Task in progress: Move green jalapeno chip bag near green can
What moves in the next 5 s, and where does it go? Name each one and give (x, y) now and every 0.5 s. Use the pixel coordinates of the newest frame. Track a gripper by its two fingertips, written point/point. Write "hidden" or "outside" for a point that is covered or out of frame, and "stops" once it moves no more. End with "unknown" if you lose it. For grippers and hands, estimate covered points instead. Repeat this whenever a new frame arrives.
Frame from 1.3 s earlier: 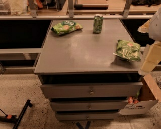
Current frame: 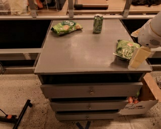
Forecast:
green jalapeno chip bag: (128, 50) (128, 50) (128, 50) (128, 50) (128, 51) (127, 50) (127, 47) (126, 43) (125, 38) (124, 30) (120, 26)
robot gripper: (132, 35)/(131, 68) (131, 36)/(130, 69) (130, 38)/(128, 69) (129, 40)/(127, 67) (128, 44)/(126, 63) (127, 45)/(126, 58) (127, 41)/(126, 52) (127, 38)/(127, 46) (126, 32)/(126, 39) (125, 25)/(125, 32) (121, 21)/(121, 27)

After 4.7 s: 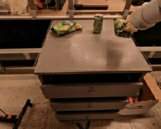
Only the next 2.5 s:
green jalapeno chip bag: (124, 28) (119, 25) (116, 25) (114, 25) (114, 25) (114, 23)
robot gripper: (124, 22)/(124, 29) (120, 20)/(120, 27) (116, 19)/(116, 26) (114, 20)/(114, 25) (113, 19)/(113, 25) (113, 18)/(113, 23)

